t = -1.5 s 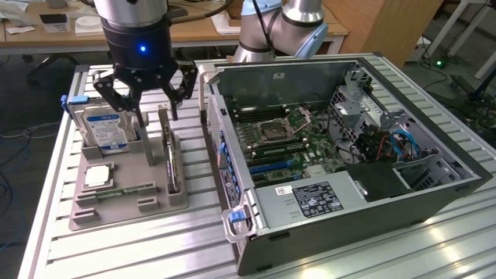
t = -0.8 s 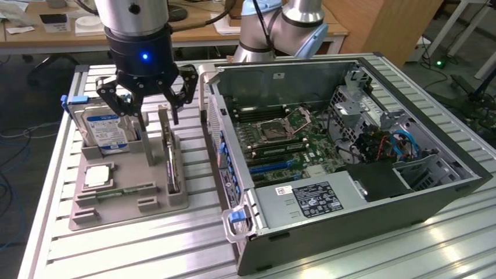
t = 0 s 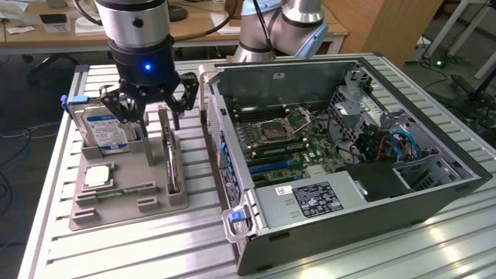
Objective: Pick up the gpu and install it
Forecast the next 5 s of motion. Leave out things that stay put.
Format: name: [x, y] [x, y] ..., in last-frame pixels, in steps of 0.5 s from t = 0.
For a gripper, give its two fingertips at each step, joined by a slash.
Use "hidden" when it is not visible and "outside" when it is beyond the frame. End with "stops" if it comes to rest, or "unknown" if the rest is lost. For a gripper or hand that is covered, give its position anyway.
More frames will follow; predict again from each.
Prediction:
gripper: [175, 128]/[147, 134] [176, 131]/[148, 137] [177, 135]/[149, 140] [178, 139]/[150, 144] [179, 143]/[152, 148] [181, 145]/[154, 150] [184, 147]/[158, 152] [185, 149]/[159, 154] [186, 152]/[160, 157] [185, 155]/[159, 160] [183, 158]/[158, 163]

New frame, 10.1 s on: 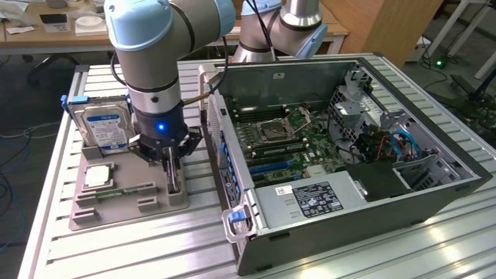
graphics card: [171, 155] [171, 155] [171, 155] [171, 155] [171, 155] [171, 155] [171, 154] [170, 152] [169, 150] [169, 147] [168, 145]
gripper: [179, 166]/[164, 169] [177, 167]/[167, 168] [177, 167]/[167, 168] [177, 167]/[167, 169] [177, 167]/[167, 169] [177, 167]/[167, 169] [176, 167]/[167, 168] [176, 165]/[167, 166] [176, 162]/[166, 164] [175, 160]/[166, 161] [175, 156]/[165, 157]

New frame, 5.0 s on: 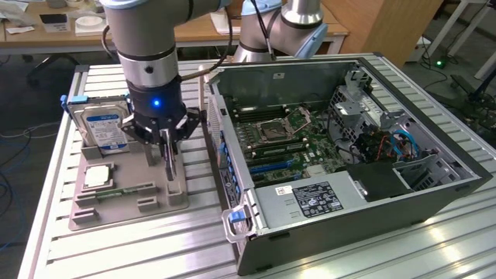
graphics card: [168, 145] [167, 141] [166, 137] [166, 133] [165, 129] [164, 125] [163, 120] [162, 116] [161, 109] [160, 101] [159, 96]
gripper: [175, 156]/[165, 157] [174, 149]/[164, 151] [173, 145]/[163, 147] [173, 141]/[162, 143] [172, 136]/[161, 138] [171, 130]/[160, 131] [170, 124]/[159, 125] [169, 118]/[158, 119] [168, 111]/[156, 112] [167, 105]/[155, 106] [166, 100]/[154, 101]

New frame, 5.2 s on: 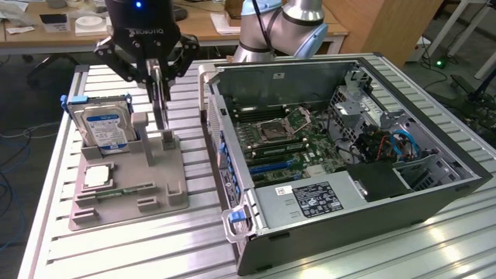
graphics card: [159, 94] [157, 87] [156, 80] [155, 75] [155, 75] [157, 75] [159, 75] [162, 75] [166, 74] [171, 74] [174, 74]
gripper: [166, 98]/[154, 100] [165, 92]/[153, 93] [164, 87]/[152, 88] [164, 83]/[151, 84] [164, 82]/[151, 84] [164, 82]/[151, 83] [167, 82]/[154, 83] [170, 82]/[157, 83] [173, 82]/[160, 83] [177, 81]/[164, 82] [181, 81]/[168, 82]

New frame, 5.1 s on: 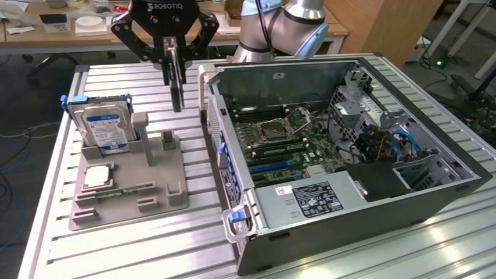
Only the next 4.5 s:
graphics card: [175, 74] [180, 74] [184, 73] [188, 73] [192, 73] [195, 72] [198, 72] [202, 72] [206, 72] [211, 71]
gripper: [181, 81]/[169, 82] [185, 81]/[173, 82] [189, 81]/[177, 81] [193, 80]/[181, 81] [196, 80]/[184, 81] [199, 80]/[187, 81] [202, 80]/[190, 80] [205, 79]/[193, 80] [208, 79]/[197, 80] [212, 79]/[201, 80]

